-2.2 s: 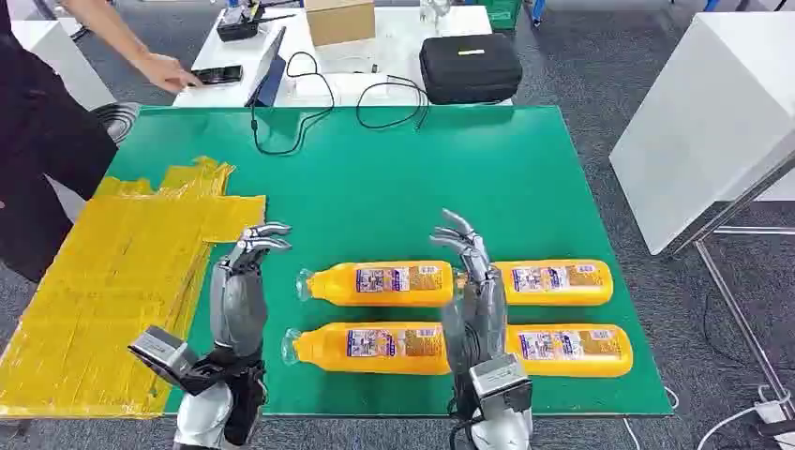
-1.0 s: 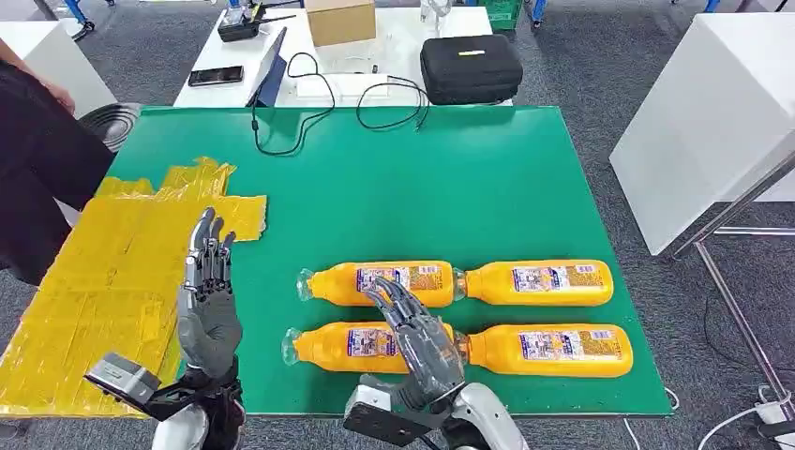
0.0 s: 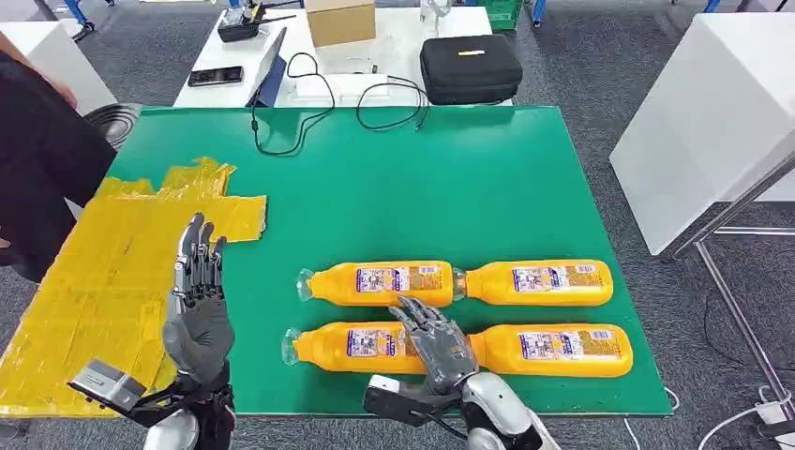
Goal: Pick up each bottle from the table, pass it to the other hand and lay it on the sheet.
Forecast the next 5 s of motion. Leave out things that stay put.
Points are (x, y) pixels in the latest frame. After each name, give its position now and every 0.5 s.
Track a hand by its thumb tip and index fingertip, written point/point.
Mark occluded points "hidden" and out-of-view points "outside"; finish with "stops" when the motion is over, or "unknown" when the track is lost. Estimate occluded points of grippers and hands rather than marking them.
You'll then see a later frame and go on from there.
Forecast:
orange juice bottle: (376, 347) (370, 339) (370, 333) (369, 336) (352, 315) (327, 287) (301, 259) (258, 282) (225, 308) (201, 328) (209, 302)
left robot hand: (169, 326)/(199, 214) (163, 326)/(196, 212) (158, 325)/(191, 209) (156, 323)/(188, 207) (151, 315)/(193, 242) (193, 314)/(223, 258) (247, 316)/(259, 267) (252, 314)/(253, 262) (238, 319)/(240, 272) (221, 329)/(231, 295) (246, 295)/(205, 276)
right robot hand: (395, 379)/(389, 308) (398, 368)/(388, 305) (401, 365)/(384, 309) (402, 367)/(385, 311) (383, 367)/(383, 298) (361, 346)/(365, 273) (340, 321)/(342, 247) (312, 337)/(305, 266) (290, 360)/(276, 288) (273, 379)/(256, 305) (276, 373)/(273, 285)
human hand on the left: outside outside (157, 93)/(168, 100) (234, 80)/(250, 82) (231, 77)/(246, 83) (231, 76)/(247, 83) (233, 77)/(250, 84) (235, 75)/(253, 79) (233, 76)/(252, 83) (229, 78)/(247, 94) (226, 71)/(241, 81)
human hand on the right: (70, 91)/(78, 108) (67, 91)/(76, 108) outside (188, 65)/(191, 78) (179, 78)/(182, 89) stops

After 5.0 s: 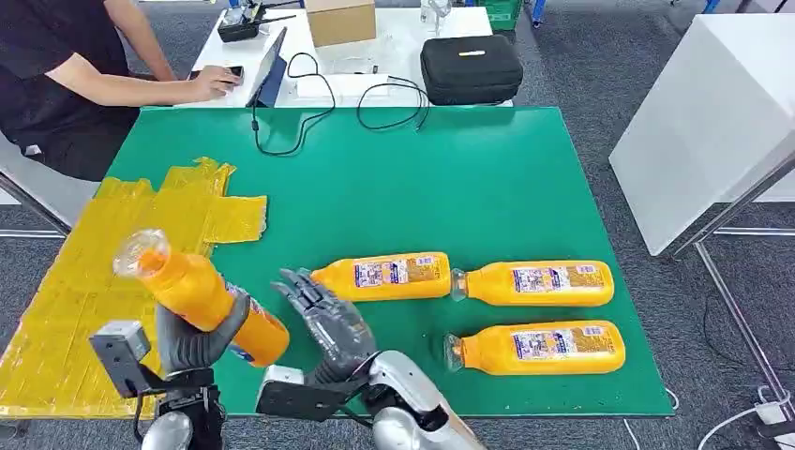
orange juice bottle: (209, 302) (187, 286) (166, 270) (159, 276) (155, 286) (155, 286) (155, 282) (167, 176) (180, 88) (200, 75) (200, 75)
orange juice bottle: (376, 277) (378, 278) (379, 279) (379, 280) (379, 280) (379, 280) (381, 280) (375, 277) (361, 267) (316, 227) (269, 254)
left robot hand: (246, 295)/(205, 276) (220, 286)/(189, 252) (194, 278)/(172, 228) (189, 276)/(168, 225) (189, 276)/(166, 227) (189, 259)/(175, 209) (176, 220)/(147, 184) (163, 254)/(143, 185) (156, 283)/(147, 197) (170, 295)/(183, 249) (182, 299)/(191, 250)
right robot hand: (276, 373)/(273, 285) (321, 316)/(326, 236) (367, 260)/(378, 187) (379, 248)/(388, 189) (383, 246)/(386, 204) (395, 293)/(381, 235) (397, 300)/(390, 250) (395, 302)/(390, 253) (386, 298)/(383, 248) (354, 270)/(350, 205) (315, 299)/(309, 232)
human hand on the left: (226, 71)/(241, 81) (181, 98)/(191, 108) (136, 125)/(142, 136) (127, 130)/(132, 141) (127, 129)/(132, 140) (77, 144)/(89, 158) (107, 252)/(109, 283) (143, 173)/(158, 202) (168, 100)/(193, 127) (152, 56)/(179, 77) (145, 76)/(165, 93)
human hand on the right: (178, 76)/(181, 88) (144, 44)/(143, 59) (111, 13)/(105, 31) (100, 6)/(95, 23) (96, 5)/(92, 20) (152, 92)/(179, 66) (159, 102)/(181, 85) (153, 90)/(170, 93) (150, 83)/(164, 97) (157, 94)/(179, 85) (149, 98)/(170, 92)

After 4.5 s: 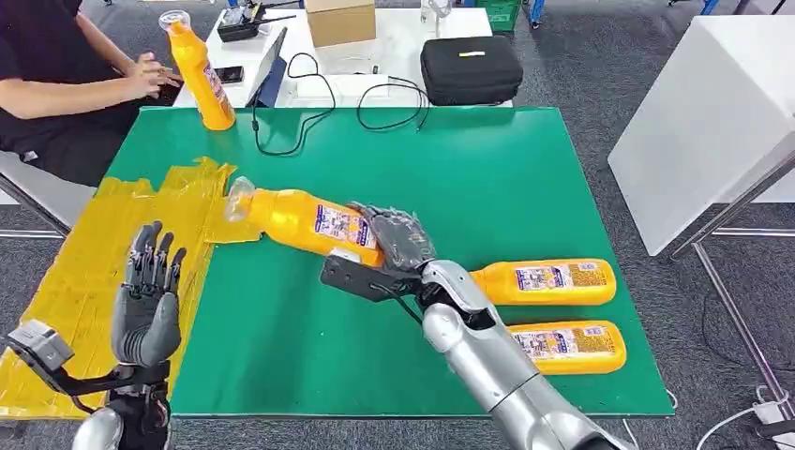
orange juice bottle: (316, 227) (269, 254) (223, 281) (187, 300) (188, 292) (189, 283) (180, 295) (169, 313) (169, 316) (163, 311) (161, 308)
left robot hand: (170, 295)/(183, 249) (182, 299)/(191, 250) (194, 303)/(199, 250) (205, 304)/(204, 250) (210, 290)/(199, 244) (215, 275)/(195, 239) (215, 294)/(202, 250) (214, 320)/(212, 266) (216, 324)/(216, 268) (202, 313)/(183, 265) (143, 305)/(120, 257)
right robot hand: (354, 270)/(350, 205) (315, 299)/(309, 232) (277, 328)/(269, 258) (246, 351)/(238, 279) (249, 347)/(248, 273) (252, 344)/(258, 268) (296, 328)/(301, 257) (352, 308)/(354, 245) (378, 309)/(377, 246) (452, 374)/(455, 291) (505, 419)/(510, 321)
human hand on the left: (152, 56)/(179, 77) (145, 76)/(165, 93) (139, 96)/(150, 109) (134, 112)/(139, 122) (134, 112)/(139, 122) (134, 112)/(139, 122) (133, 112)/(138, 122) (132, 113)/(137, 123) (134, 116)/(139, 126) (132, 109)/(144, 114) (119, 174)/(124, 192)
human hand on the right: (157, 94)/(179, 85) (149, 98)/(170, 92) (142, 101)/(162, 100) (137, 103)/(155, 106) (137, 103)/(155, 106) (137, 103)/(154, 106) (136, 104)/(153, 107) (134, 105)/(152, 108) (136, 108)/(154, 110) stops

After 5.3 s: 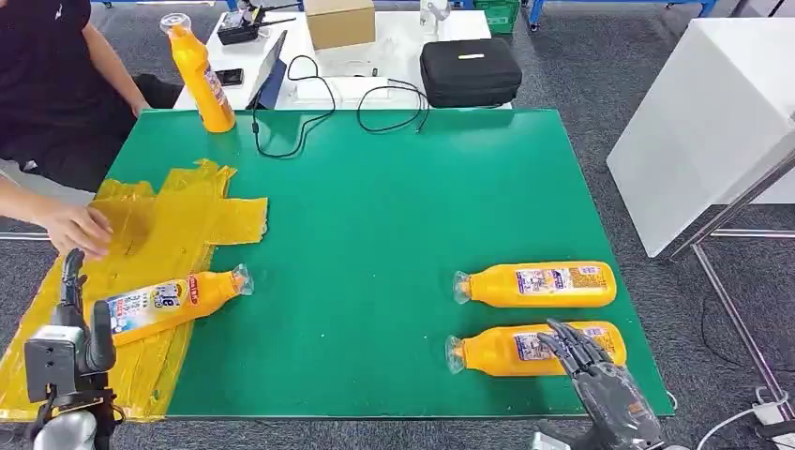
orange juice bottle: (161, 307) (158, 296) (142, 168) (149, 141) (157, 114) (165, 87) (164, 90) (163, 94) (162, 89) stops
orange juice bottle: (542, 349) (542, 349) (542, 349) (541, 348) (540, 346) (539, 344) (538, 347) (537, 349) (507, 336) (464, 312) (389, 265)
left robot hand: (102, 301)/(78, 251) (97, 300)/(72, 239) (91, 303)/(66, 242) (85, 303)/(65, 241) (80, 302)/(63, 240) (75, 302)/(62, 239) (63, 301)/(53, 235) (52, 300)/(43, 232) (78, 324)/(94, 260) (127, 349)/(166, 287) (223, 349)/(246, 276)
right robot hand: (532, 441)/(538, 336) (542, 410)/(545, 323) (559, 400)/(565, 319) (564, 390)/(563, 322) (569, 380)/(561, 324) (574, 370)/(559, 326) (570, 375)/(558, 324) (566, 379)/(557, 322) (536, 375)/(528, 311) (492, 359)/(487, 289) (421, 314)/(421, 245)
human hand on the left: (109, 224)/(108, 252) (129, 267)/(117, 298) (117, 145)/(132, 191) (125, 124)/(139, 160) (133, 102)/(147, 129) (142, 81)/(154, 98) (144, 85)/(155, 100) stops

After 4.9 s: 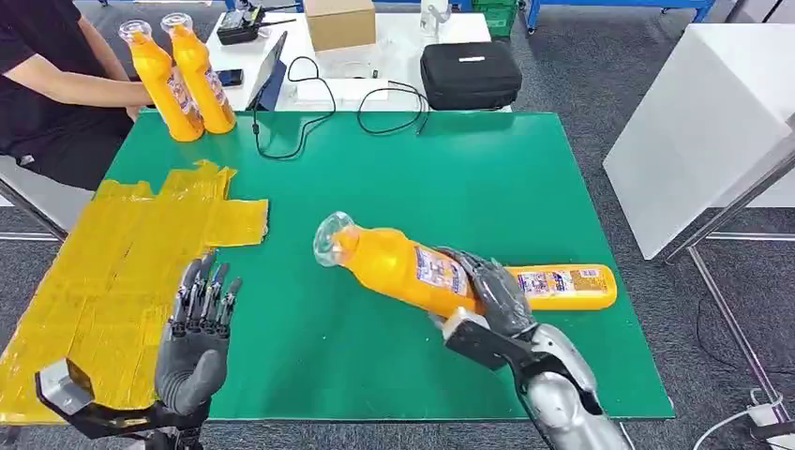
orange juice bottle: (407, 270) (317, 246) (224, 299) (188, 317) (190, 312) (176, 290) (163, 288) (158, 298) (154, 308) (153, 302) (152, 295)
left robot hand: (214, 352)/(240, 278) (258, 339)/(273, 265) (234, 342)/(247, 271) (229, 337)/(229, 273) (235, 327)/(217, 273) (217, 302)/(166, 260) (199, 301)/(147, 256) (194, 313)/(156, 260) (189, 326)/(164, 264) (178, 305)/(149, 241) (167, 285)/(135, 218)
right robot hand: (435, 319)/(437, 249) (366, 292)/(356, 229) (287, 342)/(275, 277) (258, 365)/(247, 298) (263, 370)/(255, 302) (306, 351)/(298, 282) (407, 327)/(399, 258) (504, 313)/(496, 245) (601, 298)/(593, 231) (584, 302)/(573, 242) (566, 307)/(554, 252)
human hand on the left: (148, 86)/(158, 98) (148, 85)/(158, 97) (150, 84)/(160, 96) (150, 83)/(160, 96) (150, 83)/(160, 96) (150, 83)/(160, 96) (152, 84)/(162, 96) (154, 85)/(165, 96) (155, 86)/(168, 96) (137, 161)/(137, 184) (119, 237)/(107, 272)

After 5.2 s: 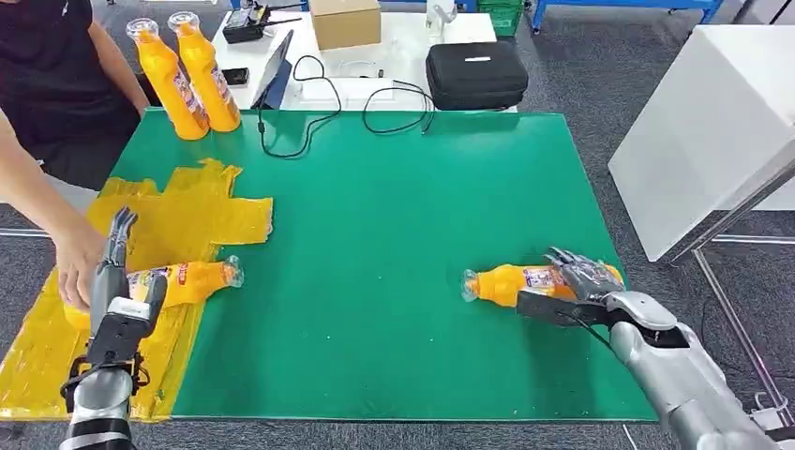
orange juice bottle: (152, 292) (112, 160) (127, 104) (132, 90) stops
orange juice bottle: (547, 286) (545, 284) (543, 280) (457, 272) (368, 224) (318, 230) (246, 270) (209, 301) (171, 333) (166, 337) (178, 331)
left robot hand: (163, 277)/(129, 209) (158, 274)/(128, 206) (155, 272)/(127, 203) (175, 295)/(158, 221) (237, 327)/(205, 237) (270, 329)/(225, 232) (278, 322)/(232, 227) (254, 340)/(218, 247) (230, 358)/(204, 267) (227, 348)/(214, 302) (236, 342)/(199, 285)
right robot hand: (559, 308)/(547, 256) (561, 307)/(551, 258) (559, 306)/(551, 259) (474, 306)/(469, 252) (388, 264)/(388, 200) (342, 271)/(339, 204) (286, 316)/(276, 245) (256, 341)/(242, 272) (226, 367)/(209, 300) (224, 369)/(221, 302) (230, 370)/(209, 287)
human hand on the left: (112, 267)/(94, 307) (103, 161)/(129, 191) (124, 118)/(135, 145) (125, 86)/(138, 100) stops

